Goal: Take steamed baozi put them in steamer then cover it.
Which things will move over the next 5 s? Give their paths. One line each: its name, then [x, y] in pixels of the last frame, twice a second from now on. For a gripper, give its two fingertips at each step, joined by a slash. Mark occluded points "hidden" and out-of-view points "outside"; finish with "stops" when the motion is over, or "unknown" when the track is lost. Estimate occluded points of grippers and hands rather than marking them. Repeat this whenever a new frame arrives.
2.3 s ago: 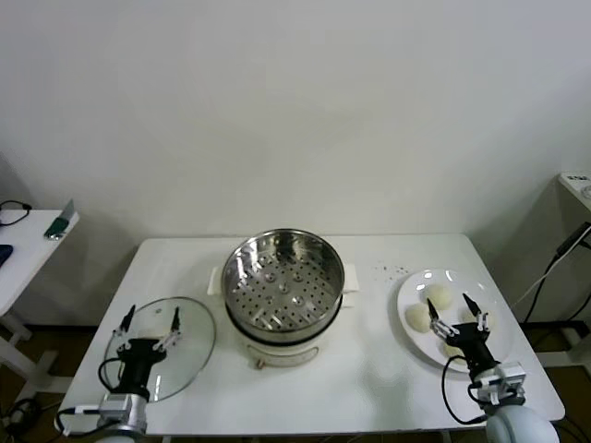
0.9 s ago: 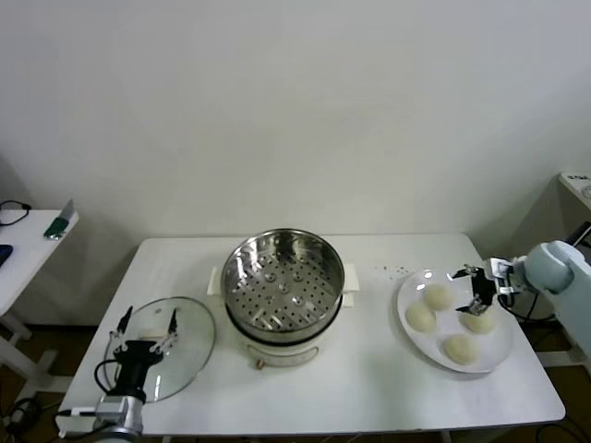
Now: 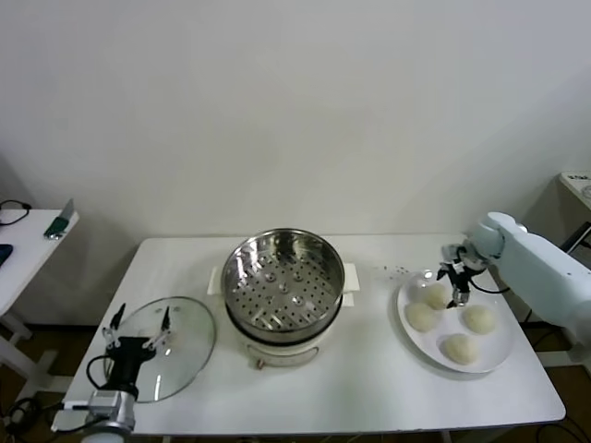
white baozi: [438, 296] [435, 285] [431, 274] [411, 266] [365, 261] [319, 257] [289, 258] [287, 263] stops
robot's left gripper: [122, 305]/[165, 307] [111, 300]/[155, 302] [110, 303]/[153, 304] [110, 307]/[154, 307] [110, 308]/[154, 307] [105, 310]/[149, 308] [104, 312]/[148, 311] [103, 315]/[147, 313] [106, 314]/[150, 314] [105, 314]/[149, 313] [99, 318]/[144, 316]
robot's right gripper: [435, 282]/[444, 311] [435, 286]/[444, 312] [433, 277]/[444, 301] [397, 223]/[417, 245] [322, 215]/[351, 228] [285, 244]/[315, 250] [270, 259]/[302, 261] [274, 250]/[308, 253] [325, 219]/[356, 238] [404, 254]/[420, 285] [420, 296]/[431, 327]

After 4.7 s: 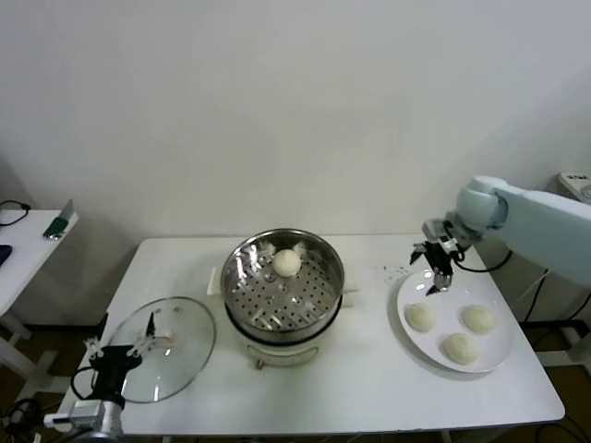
white baozi: [421, 317] [421, 317] [421, 317] [421, 306] [420, 296] [380, 238] [306, 226] [269, 263] [261, 280] [257, 290] [257, 292]
robot's left gripper: [104, 314]/[149, 313] [98, 319]/[143, 317] [98, 320]/[143, 318] [97, 321]/[142, 319] [94, 323]/[140, 320] [106, 321]/[151, 320] [112, 323]/[157, 324] [111, 324]/[156, 325] [114, 322]/[159, 324] stops
robot's right gripper: [415, 274]/[429, 305] [421, 303]/[430, 335] [419, 305]/[426, 335] [417, 306]/[423, 334] [416, 287]/[421, 313] [372, 219]/[376, 245] [293, 216]/[296, 243] [261, 259]/[266, 286] [253, 282]/[258, 310] [256, 270]/[262, 302] [324, 244]/[336, 275]

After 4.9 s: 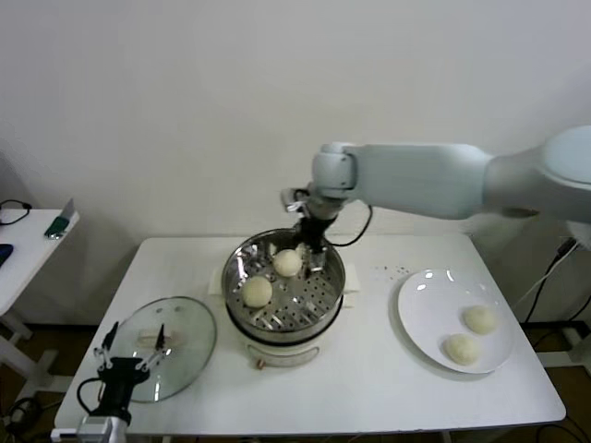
white baozi: [461, 348] [461, 348] [461, 348] [461, 348] [460, 347] [445, 331] [407, 290] [369, 250] [302, 276] [287, 315] [287, 318]
robot's left gripper: [115, 323]/[160, 325] [112, 327]/[156, 329] [111, 331]/[155, 332] [107, 336]/[152, 336] [109, 336]/[154, 337] [109, 335]/[154, 336] [107, 334]/[152, 335] [111, 336]/[156, 337] [103, 337]/[149, 338] stops
robot's right gripper: [306, 247]/[317, 278] [391, 266]/[405, 299] [443, 315]/[458, 350] [461, 331]/[476, 366] [455, 333]/[470, 366] [452, 332]/[467, 361] [419, 280]/[442, 305] [347, 246]/[380, 258] [282, 281]/[318, 280] [269, 320]/[304, 315] [267, 324]/[305, 318]

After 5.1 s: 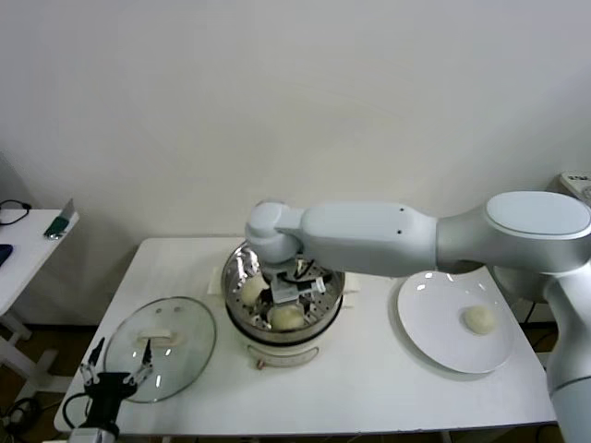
white baozi: [479, 319] [479, 319] [479, 319] [479, 319] [479, 319] [477, 319] [479, 316] [440, 259] [368, 216] [329, 247] [313, 274]
robot's left gripper: [101, 339]/[146, 340] [102, 341]/[148, 341] [109, 333]/[154, 335] [110, 331]/[155, 334] [110, 334]/[154, 337] [109, 337]/[154, 339] [107, 336]/[153, 338] [115, 334]/[160, 336] [126, 321]/[171, 324] [127, 316]/[172, 318] [125, 316]/[169, 319]
robot's right gripper: [267, 323]/[305, 316] [284, 276]/[323, 279] [370, 243]/[393, 272] [445, 278]/[459, 310] [472, 299]/[483, 331] [476, 307]/[486, 338] [476, 305]/[484, 331] [437, 251]/[441, 276] [367, 207]/[370, 233] [317, 236]/[321, 264] [314, 266]/[318, 293]

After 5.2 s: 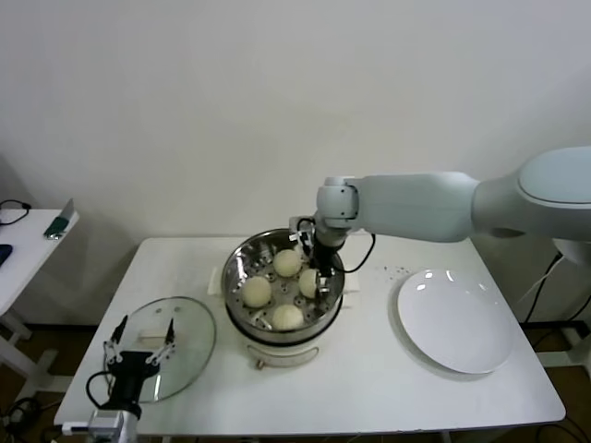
glass lid with white handle: [160, 349] [160, 349] [160, 349] [160, 349] [160, 349] [160, 349] [160, 349] [160, 349] [161, 347] [156, 346] [141, 335]
robot's left gripper: [125, 317]/[169, 319] [123, 320]/[168, 322] [118, 321]/[163, 323] [117, 317]/[163, 320] [115, 313]/[161, 321] [138, 312]/[162, 336] [155, 319]/[163, 345] [155, 311]/[161, 335] [157, 308]/[163, 327] [161, 314]/[163, 320] [150, 306]/[151, 308]
robot's right gripper: [312, 273]/[317, 299] [310, 266]/[315, 298] [306, 242]/[309, 274] [325, 211]/[315, 244] [369, 186]/[344, 211] [434, 211]/[400, 225] [478, 256]/[440, 262] [510, 274]/[469, 279] [519, 286]/[478, 291] [518, 293]/[477, 299] [523, 296]/[483, 302]

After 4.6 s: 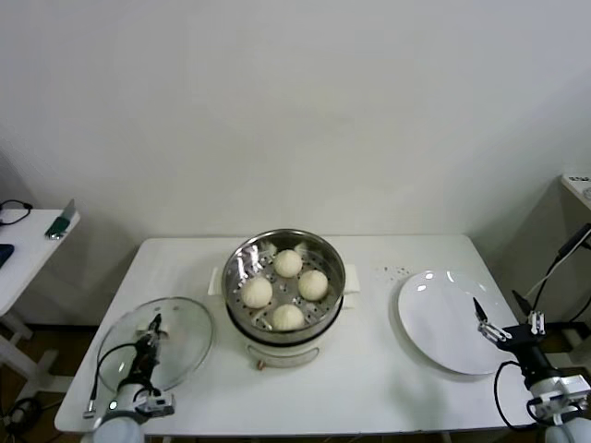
glass lid with white handle: [155, 346] [138, 332] [125, 302] [206, 274] [236, 277] [267, 280] [285, 281] stops
robot's left gripper: [160, 315]/[161, 319] [144, 302]/[145, 304] [123, 271]/[125, 273] [193, 241]/[195, 243] [269, 240]/[270, 243] [288, 242]/[289, 245] [289, 245]/[289, 248] [286, 246]/[286, 248] [283, 246]/[283, 253] [277, 240]/[282, 263] [234, 241]/[254, 267]
robot's right gripper: [520, 294]/[479, 300] [523, 295]/[482, 301] [511, 287]/[472, 295] [485, 279]/[448, 288] [480, 282]/[445, 291] [482, 284]/[446, 292] [482, 285]/[446, 293] [481, 286]/[446, 294] stops

